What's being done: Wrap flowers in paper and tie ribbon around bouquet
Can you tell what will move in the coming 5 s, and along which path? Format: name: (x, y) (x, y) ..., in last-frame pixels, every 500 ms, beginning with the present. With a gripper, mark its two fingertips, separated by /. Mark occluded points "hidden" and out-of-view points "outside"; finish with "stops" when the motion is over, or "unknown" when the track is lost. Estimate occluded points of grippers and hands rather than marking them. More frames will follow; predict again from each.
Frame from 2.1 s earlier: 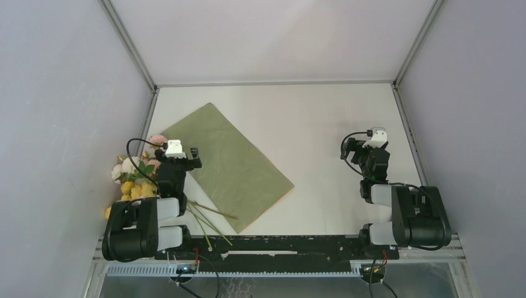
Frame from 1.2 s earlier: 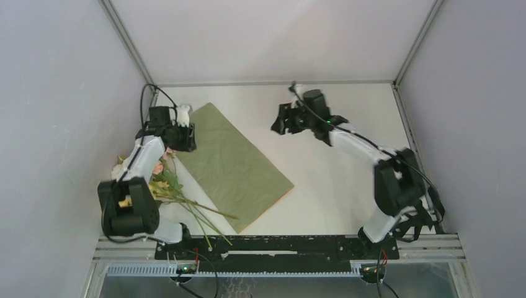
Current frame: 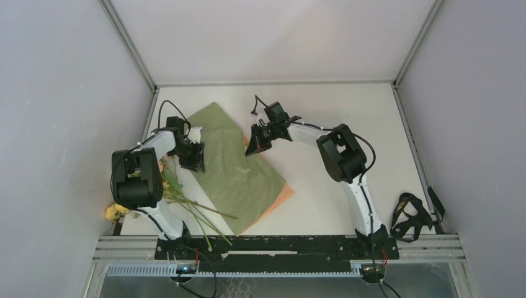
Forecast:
green and orange wrapping paper: (230, 167) (267, 143) (285, 127) (282, 134) (280, 140) (277, 133) (275, 144) (273, 147) (269, 153) (265, 153) (269, 144)
robot's left gripper: (198, 171)/(205, 171) (211, 130)/(224, 133) (218, 116)/(232, 116) (207, 122)/(220, 120) (226, 137)/(233, 138) (219, 144)/(219, 144) (215, 151)/(215, 151) (216, 156)/(216, 156) (215, 163)/(215, 163) (217, 133)/(217, 133) (225, 101)/(237, 114)
robot's right gripper: (246, 154)/(246, 154) (293, 114)/(293, 114) (256, 128)/(256, 128) (229, 147)/(229, 147) (226, 153)/(226, 153) (268, 138)/(287, 129) (318, 103)/(333, 108) (302, 95)/(312, 105) (284, 109)/(289, 113) (312, 133)/(312, 133) (327, 145)/(332, 151)

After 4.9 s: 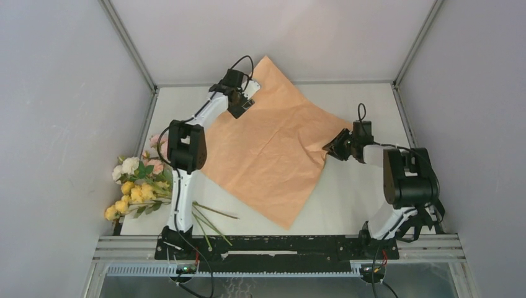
pink flower stem: (181, 188) (181, 188) (181, 188) (181, 187) (180, 189) (185, 170) (193, 152) (217, 141) (267, 116) (270, 124) (270, 124)
robot's left gripper: (227, 103)/(237, 114) (198, 100)/(218, 109) (162, 163)/(173, 160) (171, 167)/(180, 165) (173, 163)/(173, 163) (170, 129)/(170, 129) (192, 121)/(192, 121) (168, 132)/(189, 126) (147, 173)/(169, 166) (147, 184)/(167, 177) (151, 174)/(161, 170)
robot's right gripper: (324, 147)/(328, 151) (347, 127)/(358, 136) (299, 153)/(311, 154) (298, 159)/(310, 159) (300, 160)/(312, 160) (262, 164)/(274, 159) (186, 168)/(198, 155) (225, 154)/(225, 154) (269, 117)/(274, 116) (271, 133)/(286, 129) (268, 147)/(283, 142)

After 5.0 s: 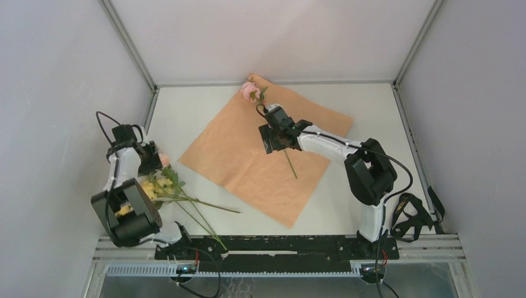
peach flower stem: (184, 197) (184, 197) (184, 192) (181, 178) (177, 162) (184, 150) (184, 150) (185, 148) (194, 144) (246, 123) (277, 121)
robot's left gripper: (149, 172)/(160, 168) (157, 170)/(169, 165) (171, 172)/(172, 171) (171, 156)/(171, 156) (175, 137)/(175, 137) (182, 127)/(182, 127) (181, 126)/(181, 126) (179, 125)/(179, 125) (180, 126)/(180, 126) (145, 162)/(163, 150) (144, 177)/(158, 166)
robot's right gripper: (269, 148)/(283, 143) (268, 153)/(283, 148) (268, 157)/(283, 151) (269, 159)/(284, 153) (240, 162)/(254, 151) (189, 175)/(201, 163) (188, 172)/(196, 164) (200, 158)/(213, 145) (193, 173)/(193, 173) (250, 130)/(250, 130) (273, 132)/(285, 127)

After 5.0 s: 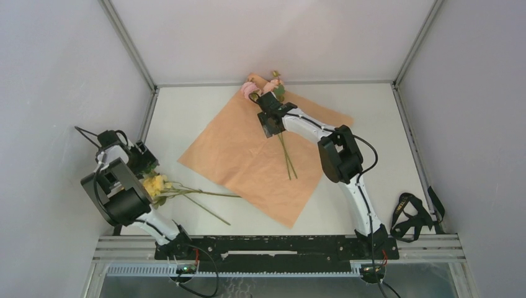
green and orange wrapping paper: (268, 147) (268, 147) (268, 147) (277, 149) stops
white flower stem: (168, 188) (167, 180) (161, 152) (182, 141) (194, 126) (235, 118) (281, 123) (283, 127) stops
yellow flower stem: (168, 194) (168, 193) (168, 188) (198, 213) (207, 219) (207, 219) (207, 219) (207, 219) (201, 207) (187, 176) (216, 150)
robot's left gripper: (144, 176)/(158, 164) (151, 164)/(151, 164) (143, 127)/(143, 127) (175, 111)/(175, 111) (163, 120)/(177, 113) (149, 136)/(168, 127) (151, 153)/(171, 144) (153, 154)/(173, 146) (153, 154)/(173, 146) (131, 135)/(155, 128) (137, 133)/(159, 127)
robot's right gripper: (273, 133)/(285, 127) (269, 138)/(282, 131) (235, 156)/(251, 140) (185, 164)/(197, 146) (181, 151)/(181, 151) (237, 111)/(237, 111) (278, 130)/(291, 122) (240, 196)/(240, 178) (241, 210)/(241, 208) (207, 194)/(207, 194) (250, 121)/(250, 121)

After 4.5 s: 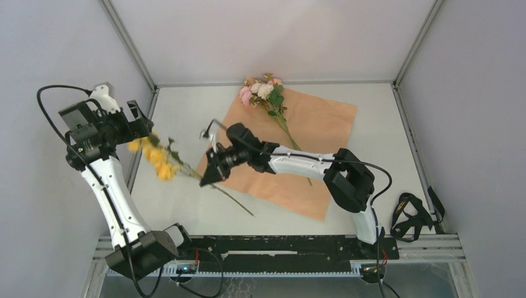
green and orange wrapping paper: (279, 149) (279, 149) (279, 149) (279, 149) (278, 149) (267, 153) (258, 157) stops
pink flower stem: (277, 125) (277, 125) (277, 125) (277, 125) (277, 126) (269, 130) (263, 133) stops
peach flower stem: (285, 122) (285, 122) (285, 122) (285, 122) (285, 122) (278, 128) (273, 132) stops
white flower stem: (283, 128) (283, 128) (283, 128) (283, 128) (282, 128) (274, 134) (267, 139) stops
yellow flower stem: (184, 170) (218, 148) (253, 126) (268, 117) (268, 118) (262, 121) (257, 123) stops
robot's left gripper: (127, 129)/(152, 123) (147, 138)/(167, 133) (193, 166)/(210, 171) (197, 172)/(212, 184) (188, 164)/(203, 176) (179, 153)/(196, 163) (245, 188)/(244, 212) (227, 187)/(228, 211) (211, 172)/(219, 192) (209, 175)/(218, 194) (212, 181)/(220, 200)
robot's right gripper: (202, 183)/(202, 183) (259, 116)/(259, 116) (286, 126)/(299, 123) (339, 135)/(354, 143) (337, 126)/(347, 134) (325, 150)/(325, 150) (315, 161)/(322, 165) (285, 181)/(293, 173) (267, 235)/(262, 219) (256, 228)/(253, 212) (254, 218)/(254, 210)

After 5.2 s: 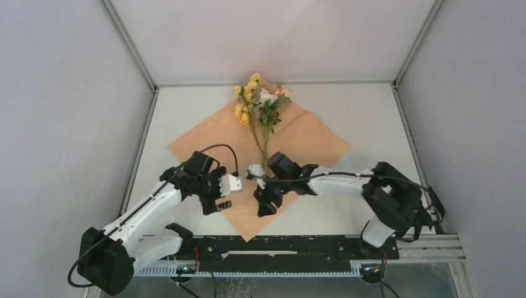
green and orange wrapping paper: (259, 156) (259, 156) (259, 156) (260, 154) (261, 149) (260, 148) stops
robot's left gripper: (217, 187)/(220, 209) (239, 206)/(230, 228) (249, 213)/(241, 227) (242, 217)/(242, 217) (251, 198)/(251, 198) (252, 191)/(252, 191) (251, 184)/(251, 184) (251, 180)/(251, 180) (250, 180)/(250, 180) (243, 172)/(248, 179) (234, 164)/(237, 168)
robot's right gripper: (258, 215)/(260, 205) (292, 204)/(303, 205) (291, 202)/(301, 205) (277, 203)/(285, 201) (273, 149)/(282, 150) (269, 165)/(271, 165) (269, 175)/(274, 176) (276, 184)/(283, 180) (274, 199)/(279, 196) (277, 193)/(277, 193) (282, 190)/(282, 190)

